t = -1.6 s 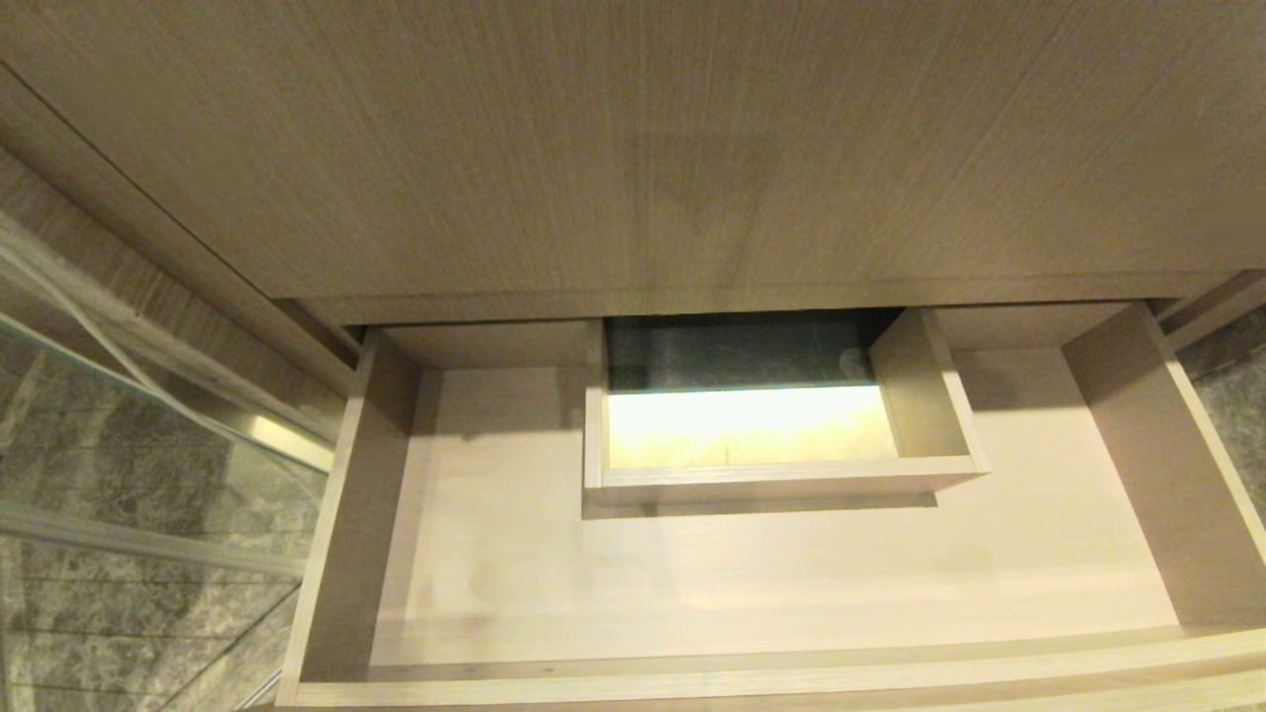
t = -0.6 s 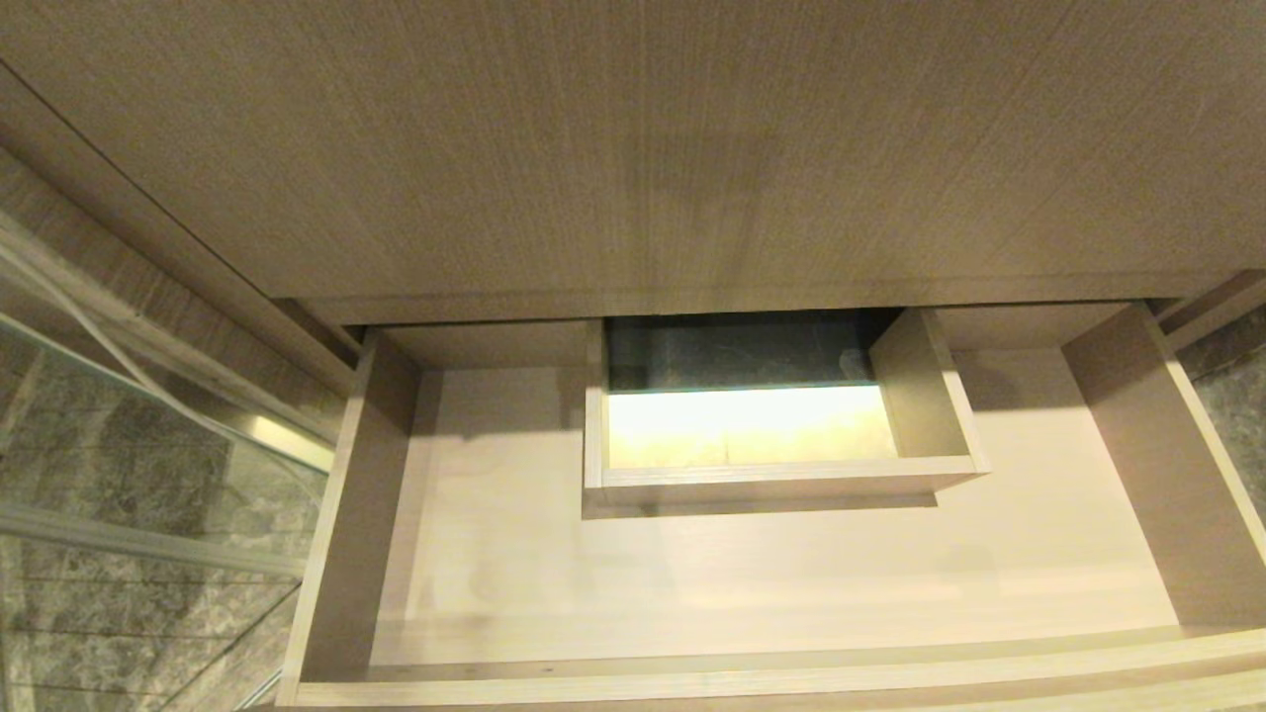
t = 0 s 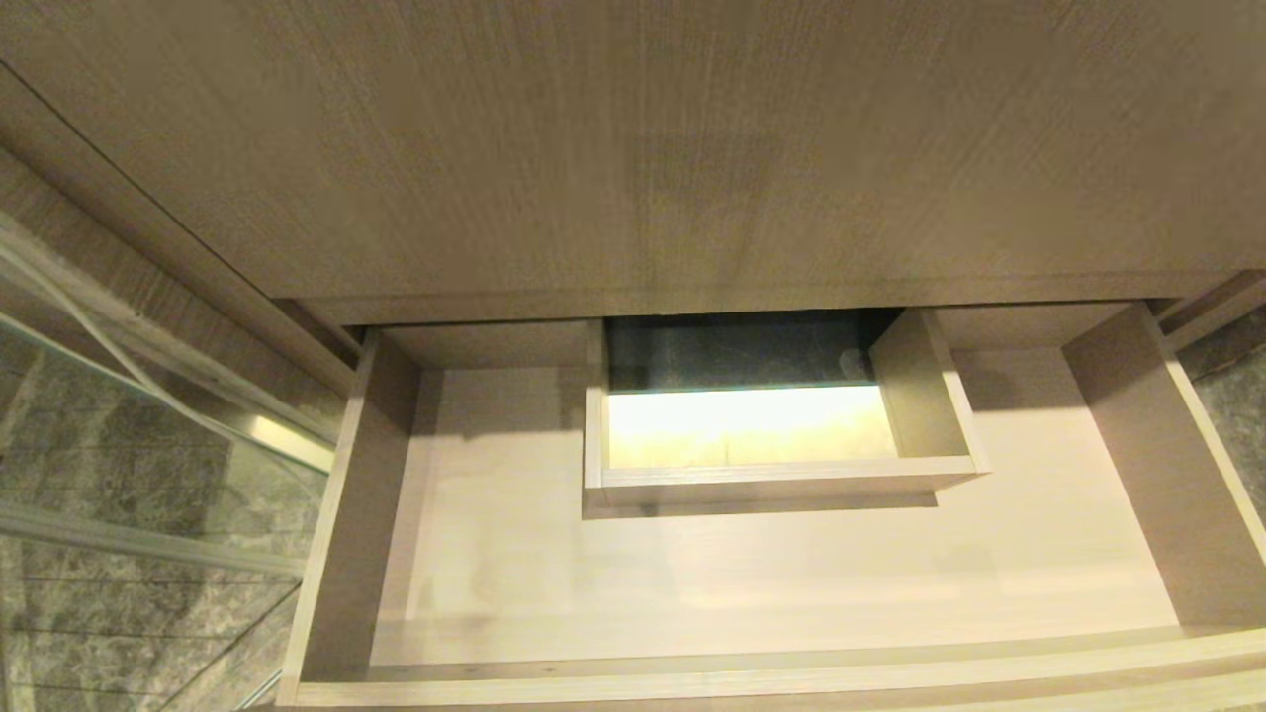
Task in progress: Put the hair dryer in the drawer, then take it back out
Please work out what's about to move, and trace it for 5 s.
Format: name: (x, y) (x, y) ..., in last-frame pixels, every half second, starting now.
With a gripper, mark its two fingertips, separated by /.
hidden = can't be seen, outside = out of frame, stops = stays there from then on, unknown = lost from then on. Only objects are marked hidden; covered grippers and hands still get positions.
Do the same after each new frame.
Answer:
white hair dryer: hidden hidden hidden hidden hidden hidden (1143, 6) (1143, 6) (1143, 6) (1133, 11) (1090, 62)

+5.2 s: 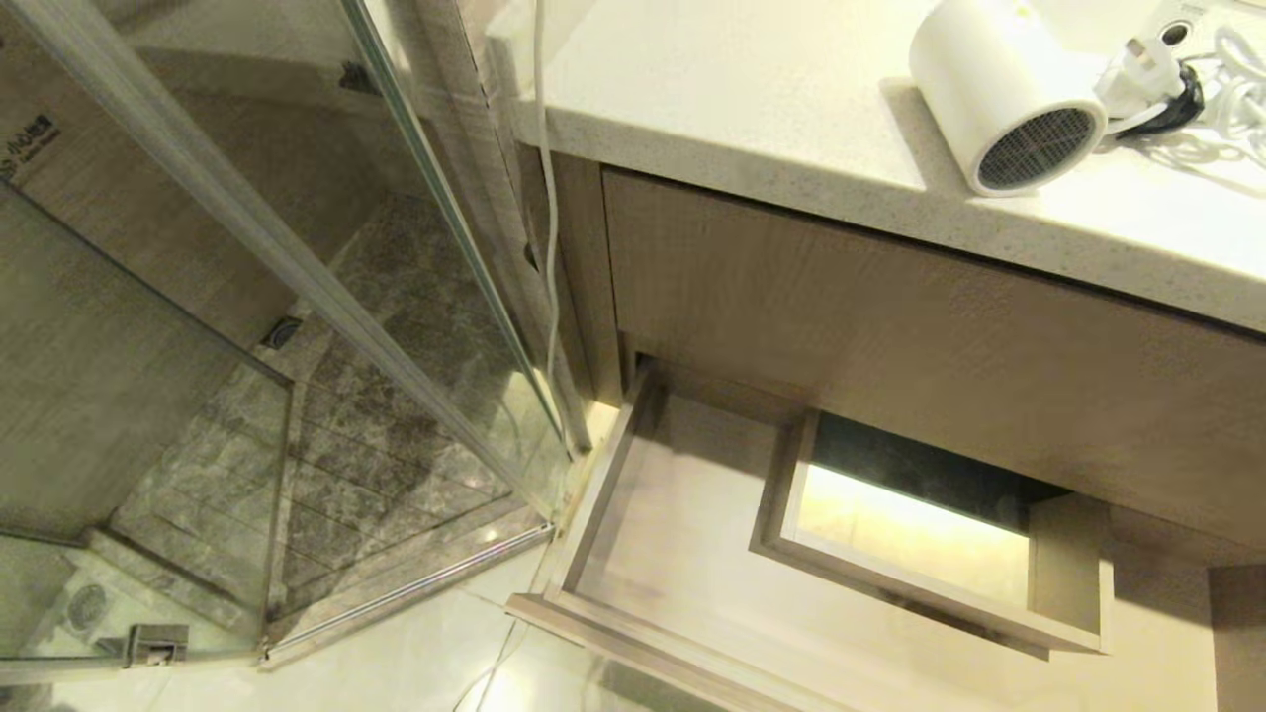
white hair dryer: (1068, 91) (1018, 165) (967, 239) (959, 250) (962, 264) (991, 321) (1014, 366) (1031, 398) (1036, 409) stops

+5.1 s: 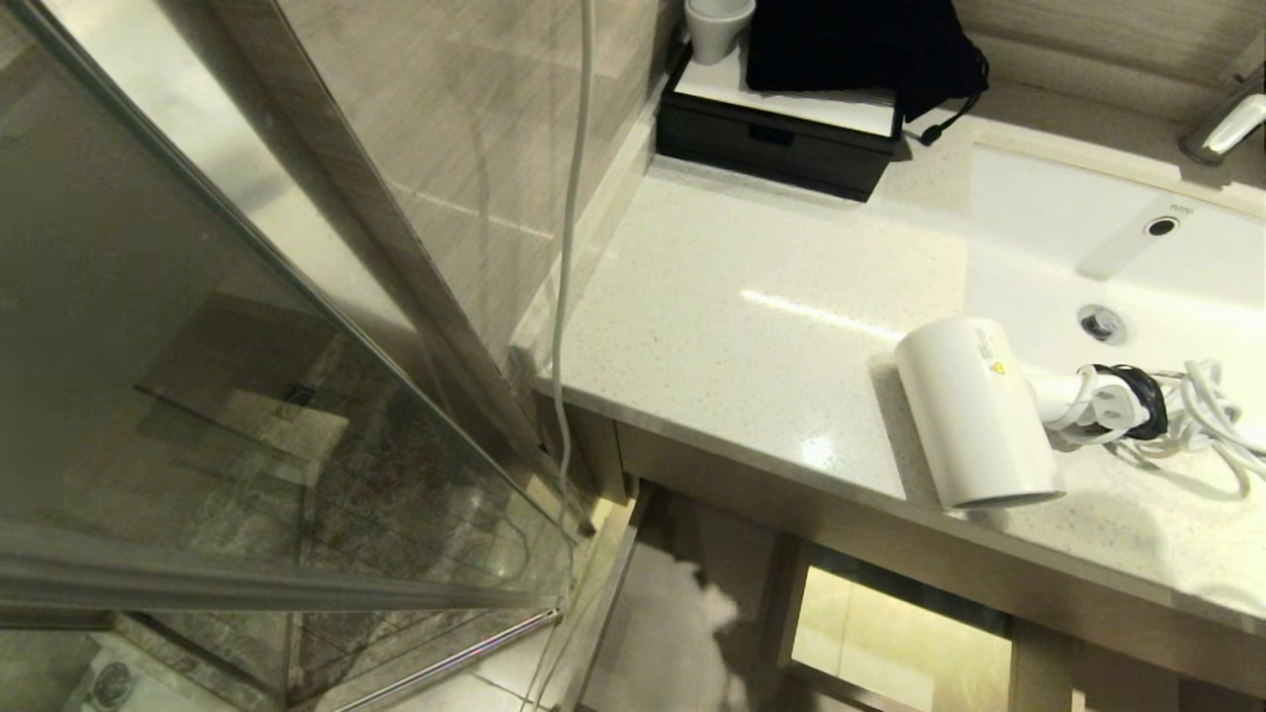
robot's right gripper: outside outside outside (1199, 473)/(1199, 469) (1175, 478)/(1178, 437) (1153, 489)/(1152, 394) (1152, 526)/(1089, 376) (1188, 559)/(1127, 421) (1174, 527)/(1129, 385) (1181, 534)/(1114, 366) (1154, 513)/(1090, 343)

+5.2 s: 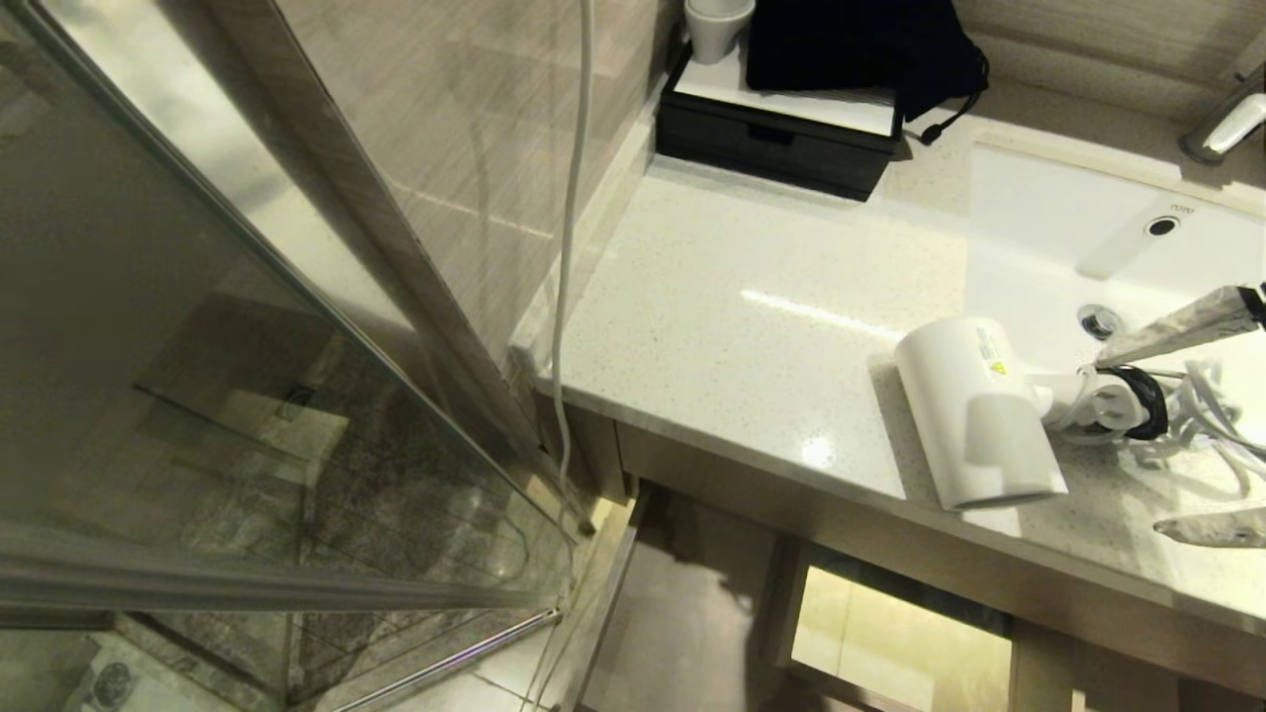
robot's right gripper: (1150, 524)/(1082, 356) (1131, 504)/(1063, 340) (1119, 470)/(1048, 315) (1154, 484)/(1070, 338) (1159, 498)/(1067, 349) (1150, 535)/(1055, 381) (1105, 513)/(1032, 367) (1071, 498)/(1018, 356) (1024, 479)/(985, 344) (1004, 470)/(969, 345) (992, 424)/(980, 381)

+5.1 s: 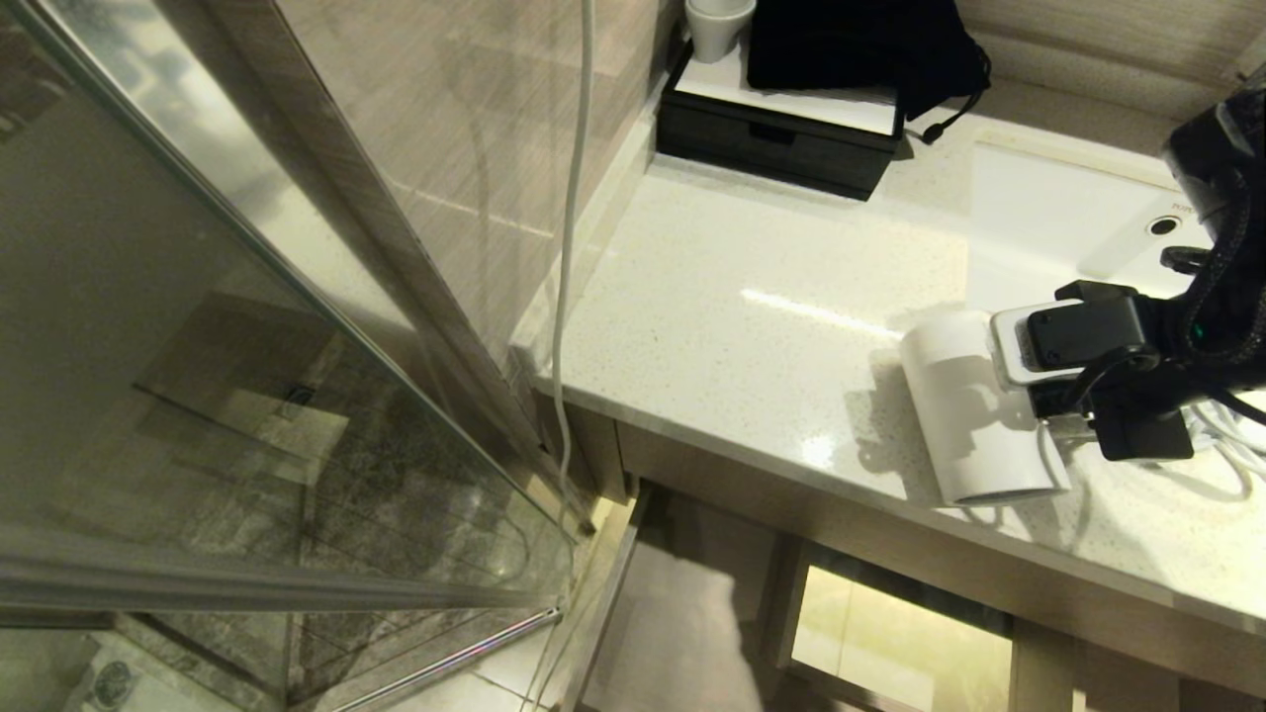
white hair dryer: (1042, 403) (1078, 382) (1143, 353) (1215, 335) (1249, 346) (1262, 372) (1264, 425) (1264, 469) (1264, 500) (1264, 533) (1264, 566)
robot's right gripper: (995, 421)/(983, 378) (1025, 404)/(1017, 359) (1069, 379)/(1069, 332) (1161, 365)/(1173, 318) (1229, 383)/(1255, 344) outside outside outside outside outside outside

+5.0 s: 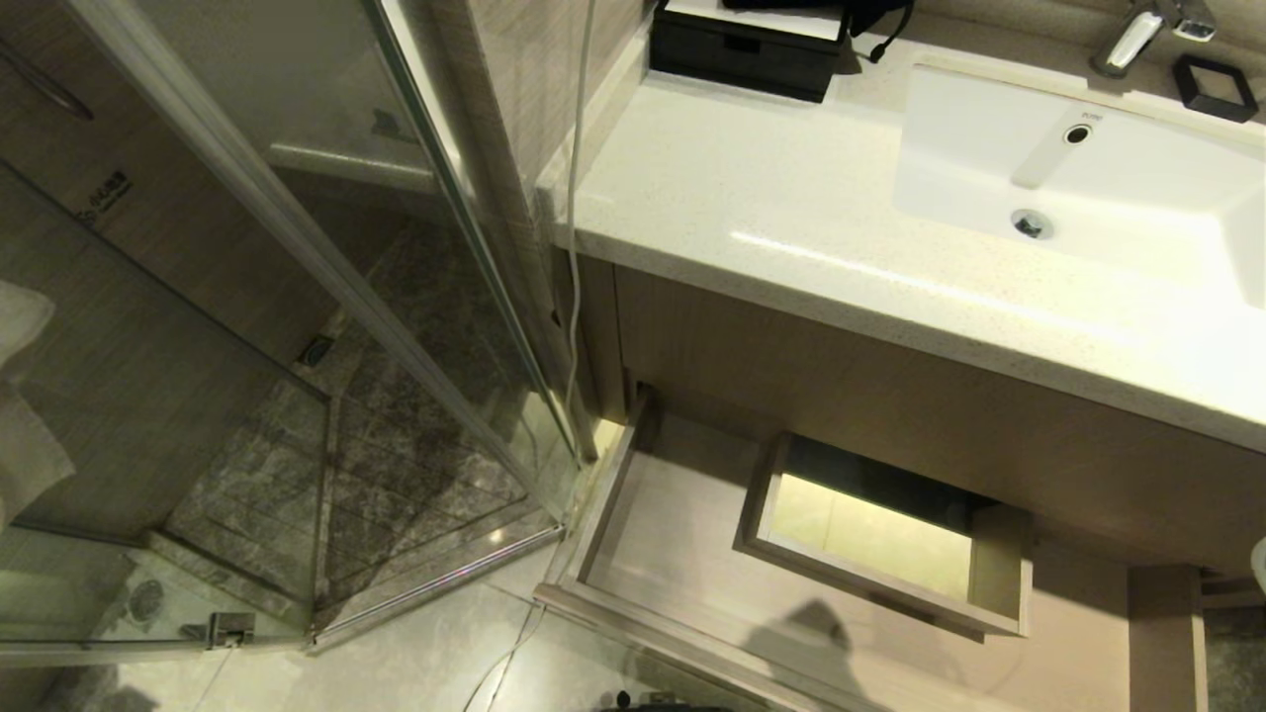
white hair dryer: (1264, 566) (1264, 570) (1264, 576) (1264, 581) (1264, 592) (1264, 601) (1264, 603) (1264, 603) (1264, 605) (1264, 607) hidden

